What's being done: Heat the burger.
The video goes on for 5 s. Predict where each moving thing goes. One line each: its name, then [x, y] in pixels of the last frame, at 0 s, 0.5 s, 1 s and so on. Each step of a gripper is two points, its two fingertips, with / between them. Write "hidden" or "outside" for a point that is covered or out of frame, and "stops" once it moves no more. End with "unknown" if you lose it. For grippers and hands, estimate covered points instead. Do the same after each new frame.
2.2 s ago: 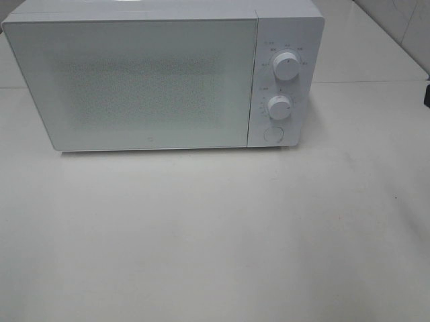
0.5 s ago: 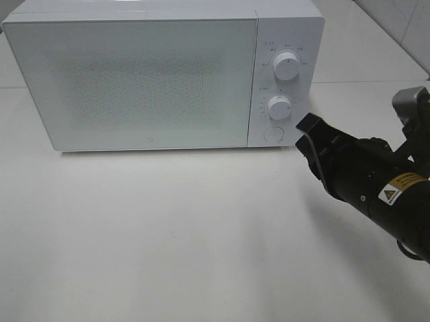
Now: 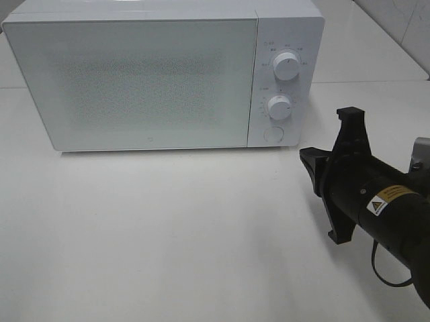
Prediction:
white microwave door: [139, 85] [139, 85] [139, 85] [139, 85] [139, 85] [139, 85] [139, 85] [139, 85] [136, 96] [120, 119] [97, 140]
right gripper: [302, 151]/[303, 156] [286, 148]/[287, 153] [283, 145]/[284, 150] [280, 141]/[281, 147] [269, 143]/[270, 149] [270, 134]/[271, 140] stops

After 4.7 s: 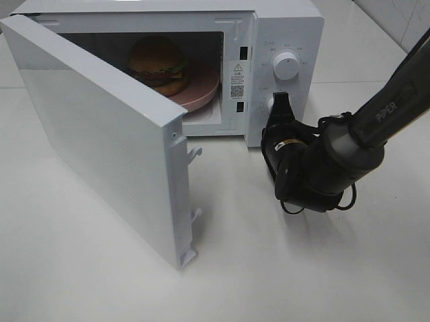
white microwave door: [106, 133] [91, 145] stops
right gripper: [269, 131]/[270, 137] [269, 131]/[270, 137] [268, 133]/[270, 138] [270, 140]/[271, 146] [276, 158]/[276, 164] [283, 175]/[281, 181] [296, 170]/[294, 176] [314, 149]/[313, 155] [315, 139]/[314, 144] [299, 139]/[297, 144] [265, 130]/[263, 139]

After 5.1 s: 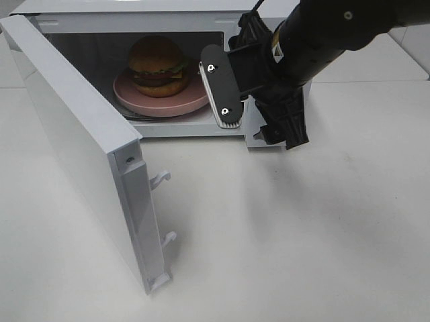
pink plate: [167, 88] [167, 88] [167, 88] [167, 88] [167, 88] [167, 88] [166, 90] [166, 93] [164, 99] [163, 106] [161, 113]
burger: [158, 67] [158, 67] [158, 67] [158, 67] [158, 67] [158, 67] [158, 70] [158, 73] [157, 78] [155, 84] [153, 91]
right gripper: [256, 127]/[255, 137] [224, 111]/[224, 131] [202, 97]/[205, 129] [189, 94]/[192, 129] [181, 96]/[185, 131] [181, 99]/[185, 131] [181, 105]/[185, 128] [181, 111]/[184, 124] [185, 117]/[187, 125] [191, 121]/[193, 129] [198, 125]/[200, 133]

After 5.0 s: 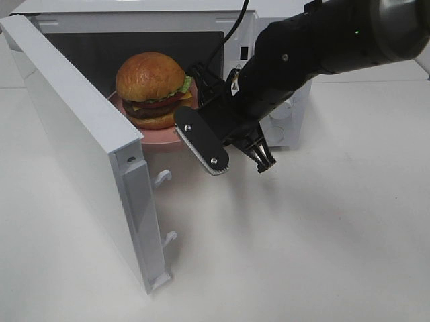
pink plate: [161, 113] [177, 119] [208, 119] [256, 131] [307, 135] [382, 132] [429, 129] hidden hidden hidden hidden
burger: [153, 91] [171, 94] [202, 92] [250, 98] [299, 97] [376, 93] [429, 93] hidden hidden hidden hidden
right gripper: [198, 125]/[200, 133] [219, 132]/[220, 140] [261, 133]/[261, 142] [312, 149]/[310, 159] [357, 164]/[357, 180] [390, 176]/[396, 196] outside outside [429, 231]/[429, 241] [429, 215]/[429, 226] [429, 205]/[429, 216]

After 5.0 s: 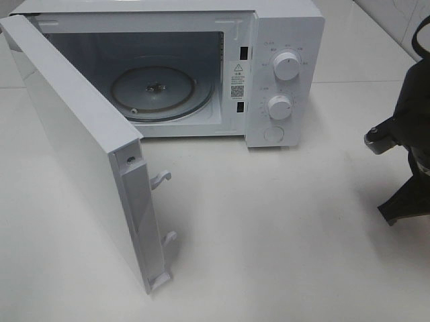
right gripper: [429, 205]/[429, 216] [429, 213]/[429, 224] [429, 218]/[428, 229] [424, 206]/[417, 217] [400, 170]/[390, 184] outside outside outside outside outside outside

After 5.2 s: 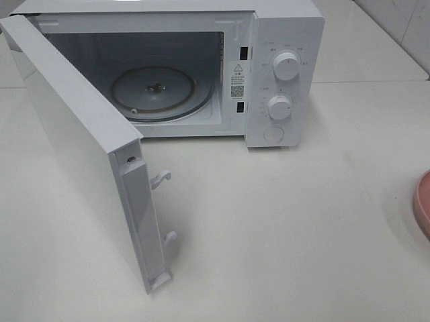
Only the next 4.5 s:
white microwave door: [91, 145] [91, 145] [91, 145] [91, 145] [91, 145] [91, 145] [91, 145] [91, 145] [97, 140] [117, 123]
left gripper: outside outside outside outside outside outside outside [6, 113]/[10, 119] [38, 120]/[42, 127] [81, 120]/[85, 126]

